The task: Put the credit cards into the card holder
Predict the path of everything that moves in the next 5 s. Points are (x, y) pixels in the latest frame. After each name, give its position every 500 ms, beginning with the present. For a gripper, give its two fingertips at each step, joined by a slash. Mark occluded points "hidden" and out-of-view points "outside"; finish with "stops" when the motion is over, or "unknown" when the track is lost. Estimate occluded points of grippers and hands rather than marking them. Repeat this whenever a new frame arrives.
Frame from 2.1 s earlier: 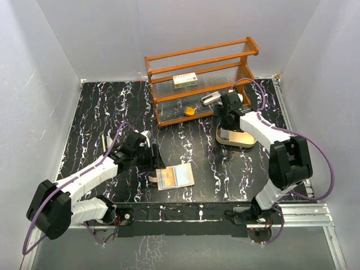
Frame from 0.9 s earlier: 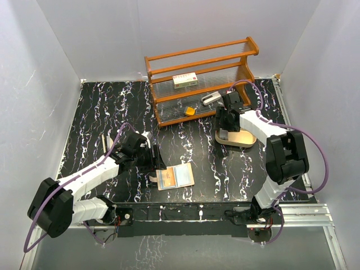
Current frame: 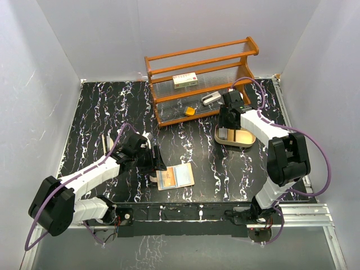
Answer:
gold credit card with black stripe: (228, 133) (228, 132) (228, 132) (228, 132) (228, 132) (228, 132) (228, 131) (228, 130) (226, 129) (198, 145) (191, 148)
robot's left gripper: (155, 171)/(166, 168) (155, 171)/(166, 169) (155, 171)/(166, 169) (155, 171)/(166, 169) (155, 173)/(166, 170) (155, 173)/(166, 170) (155, 173)/(166, 170) (155, 174)/(166, 171) (162, 166)/(172, 163) (174, 155)/(181, 150) (182, 145)/(184, 141)
robot's right gripper: (222, 126)/(231, 128) (223, 124)/(238, 128) (215, 126)/(232, 129) (214, 126)/(230, 129) (216, 128)/(228, 130) (218, 126)/(228, 128) (224, 126)/(226, 127) (232, 123)/(234, 124) (224, 124)/(226, 125) (198, 140)/(199, 140) (191, 143)/(192, 144)

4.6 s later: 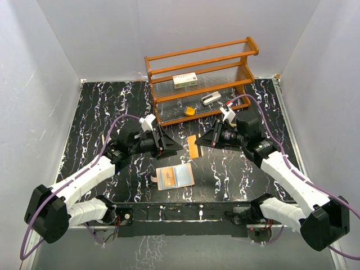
gold credit card with black stripe: (195, 146) (191, 148) (187, 151) (180, 161) (170, 175) (170, 177) stops
robot's left gripper: (177, 152)/(182, 147) (182, 145)/(184, 141) (183, 145)/(183, 144) (176, 154)/(177, 153) (168, 169)/(169, 169) (168, 171)/(168, 171) (168, 171)/(169, 171) (167, 169)/(168, 169) (167, 172)/(168, 171) stops
robot's right gripper: (195, 141)/(196, 141) (191, 143)/(191, 144) (187, 145)/(187, 146) (187, 148)/(192, 152) (189, 166)/(197, 168) (185, 168)/(191, 168) (188, 172)/(192, 172) stops

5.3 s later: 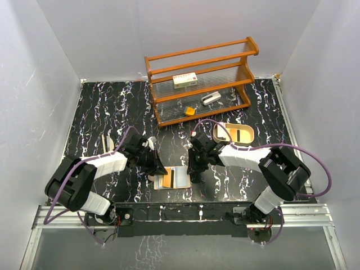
robot's left gripper: (166, 173)/(167, 173) (166, 173)/(167, 173) (167, 173)/(168, 173) (168, 173)/(168, 172) (168, 172)/(168, 171) (169, 172)/(170, 172) (170, 173)/(171, 172) (165, 169)/(171, 165) (162, 172)/(170, 167) (163, 175)/(169, 170) (165, 175)/(167, 174)

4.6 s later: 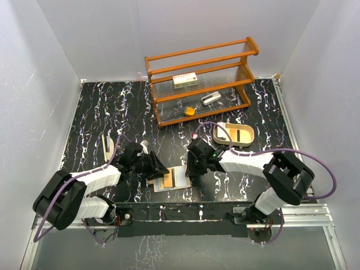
gold credit card with black stripe: (169, 178) (171, 178) (173, 179) (177, 178) stops
robot's left gripper: (164, 175)/(169, 171) (165, 175)/(167, 174) (168, 176)/(170, 175) (171, 173)/(175, 171) (160, 169)/(169, 166) (152, 173)/(158, 169) (150, 176)/(156, 173) (152, 173)/(160, 168) (154, 171)/(162, 165) stops
robot's right gripper: (186, 174)/(190, 174) (186, 174)/(189, 175) (184, 177)/(187, 177) (186, 176)/(189, 176) (184, 172)/(188, 173) (169, 171)/(173, 172) (166, 176)/(169, 176) stops

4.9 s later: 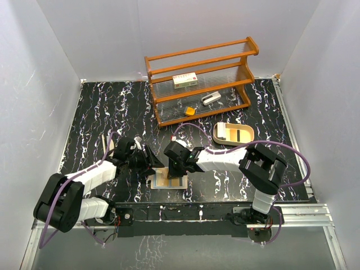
robot's left gripper: (156, 172)/(164, 166) (159, 170)/(164, 166) (160, 171)/(165, 166) (161, 171)/(165, 166) (163, 171)/(168, 166) (171, 175)/(176, 170) (167, 171)/(174, 167) (152, 172)/(162, 169) (150, 174)/(160, 171) stops
robot's right gripper: (168, 177)/(170, 177) (168, 177)/(170, 177) (168, 176)/(170, 176) (170, 174)/(172, 174) (177, 167)/(180, 167) (201, 145)/(207, 146) (209, 133)/(221, 135) (211, 127)/(229, 130) (210, 130)/(228, 133) (211, 130)/(226, 132) (216, 130)/(223, 131)

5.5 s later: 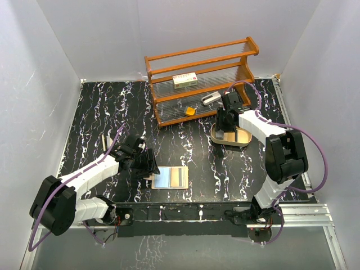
tan card holder with clear sleeves: (169, 178) (169, 178) (169, 178) (169, 178) (171, 177) (176, 177) stops
gold credit card with black stripe: hidden hidden (221, 132) (222, 132) (225, 128) (201, 138) (176, 161) (173, 171) (176, 173) (180, 173) (181, 174)
robot's left gripper: (149, 175)/(159, 172) (149, 176)/(159, 173) (149, 176)/(159, 173) (149, 176)/(159, 173) (151, 179)/(158, 177) (157, 181)/(159, 179) (158, 181)/(158, 181) (157, 182)/(158, 181) (156, 182)/(157, 182) (155, 183)/(156, 182) (155, 182)/(159, 179)
robot's right gripper: (217, 130)/(224, 131) (216, 129)/(224, 130) (219, 129)/(222, 129) (224, 128)/(225, 128) (228, 122)/(229, 122) (204, 136)/(205, 137) (174, 163)/(176, 163) (174, 170)/(175, 170) (180, 173)/(181, 173) (182, 171)/(183, 171) (183, 174)/(184, 174)

